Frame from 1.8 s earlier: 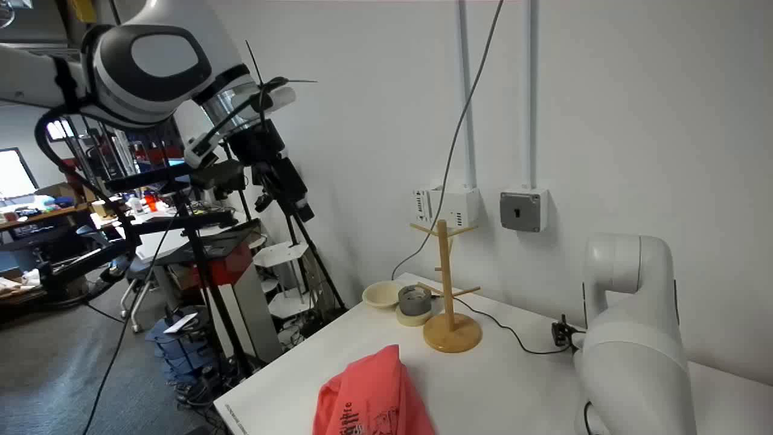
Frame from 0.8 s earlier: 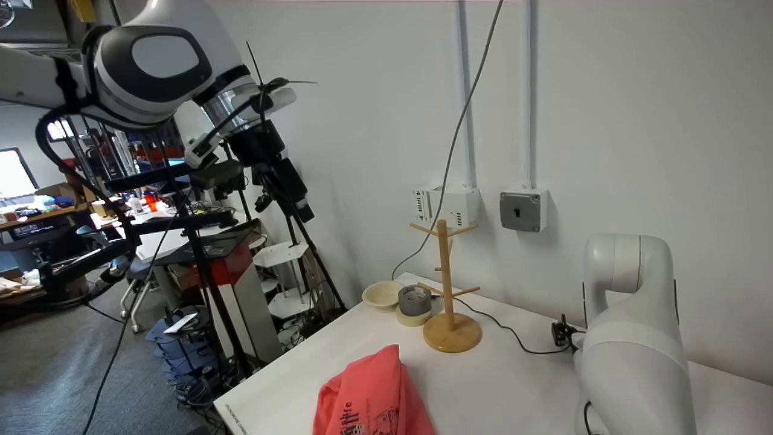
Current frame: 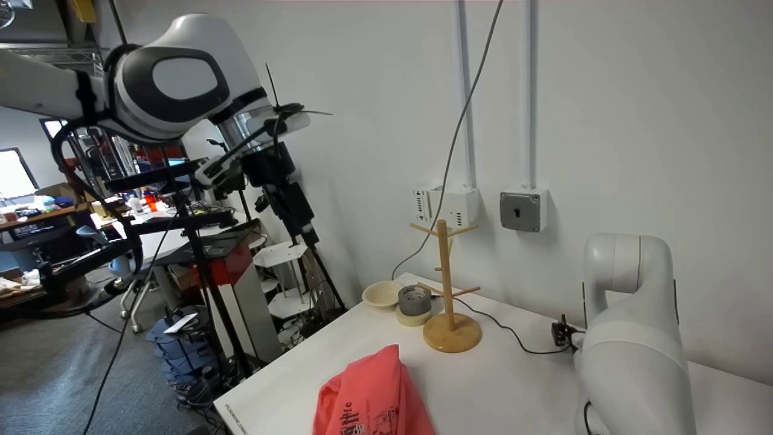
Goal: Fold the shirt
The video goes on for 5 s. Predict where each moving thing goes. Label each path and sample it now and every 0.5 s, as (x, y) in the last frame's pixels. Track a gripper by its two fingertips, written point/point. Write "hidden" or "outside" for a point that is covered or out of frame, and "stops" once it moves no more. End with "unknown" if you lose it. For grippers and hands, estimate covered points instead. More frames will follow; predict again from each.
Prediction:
black robot gripper: (313, 244)/(308, 238) (313, 282)/(310, 275) (314, 321)/(311, 311) (314, 356)/(313, 346) outside outside outside outside outside outside outside

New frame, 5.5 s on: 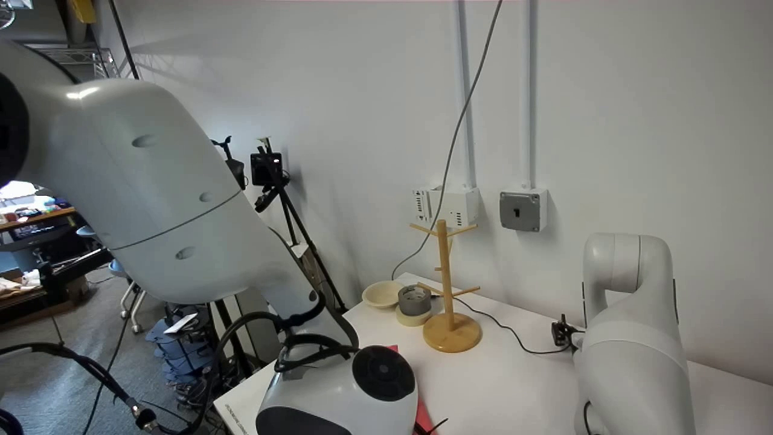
black robot gripper: outside outside outside (376, 394)/(380, 390) (373, 380)/(377, 376) (369, 366)/(374, 361) (370, 349)/(380, 342) (367, 333)/(379, 322) (355, 318)/(365, 305) (356, 319)/(362, 306) (368, 327)/(371, 314)

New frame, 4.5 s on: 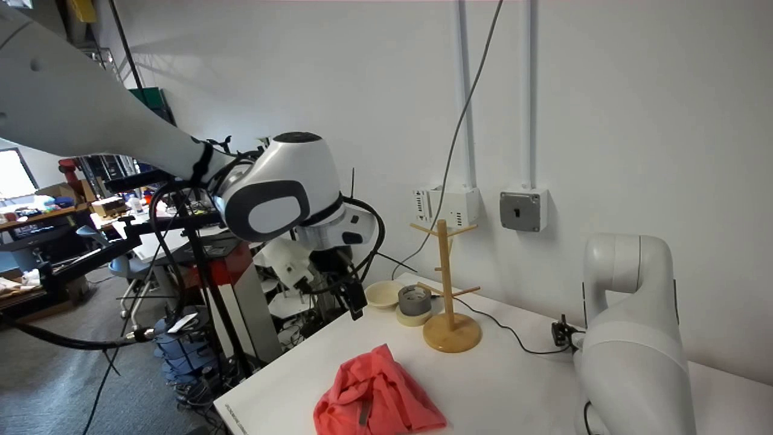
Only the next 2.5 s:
black robot gripper: (356, 319)/(362, 306) (369, 328)/(371, 315) stops

